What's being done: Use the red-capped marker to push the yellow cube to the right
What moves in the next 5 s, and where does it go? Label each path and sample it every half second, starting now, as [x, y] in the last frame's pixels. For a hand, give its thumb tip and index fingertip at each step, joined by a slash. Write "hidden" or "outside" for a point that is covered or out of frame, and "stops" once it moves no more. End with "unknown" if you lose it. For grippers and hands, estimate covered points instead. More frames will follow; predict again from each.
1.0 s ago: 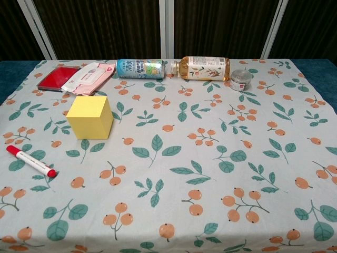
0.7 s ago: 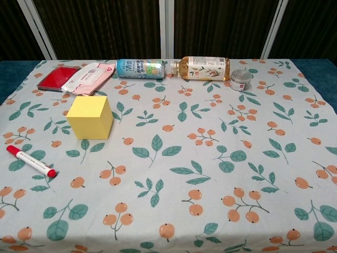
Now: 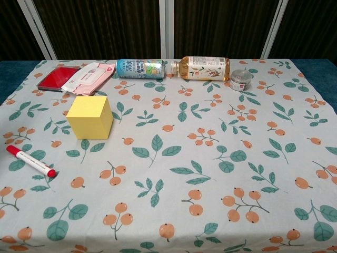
red-capped white marker: [32, 161] [32, 161] [32, 161] [32, 161] [32, 161] [30, 161] [27, 140] [32, 119] [62, 119] [101, 118] [105, 114]
yellow cube: [90, 117] [90, 117] [90, 117] [90, 117] [90, 117] [90, 117] [90, 117] [90, 117] [105, 117] [142, 116] [152, 114]
five-fingered robot hand: outside [0, 161]/[29, 138] [14, 166]/[36, 146] [19, 166]/[35, 151] [23, 165]/[32, 155] [25, 165]/[29, 155] [21, 146]/[23, 136] [26, 125]/[28, 115] [55, 123]/[58, 114] [92, 122]/[95, 113] [96, 119]/[98, 111]

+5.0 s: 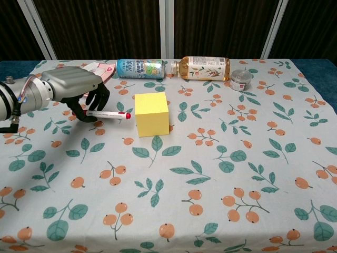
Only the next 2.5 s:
red-capped white marker: [105, 114] [118, 116] [147, 110] [168, 110] [140, 104] [97, 122]
yellow cube: [152, 114] [163, 114] [192, 111] [219, 114] stops
five-fingered robot hand: [96, 119]/[98, 111] [113, 121]/[115, 112] [141, 115]/[143, 106] [162, 114]/[164, 106] [133, 107]/[138, 97] [86, 118]/[102, 97]

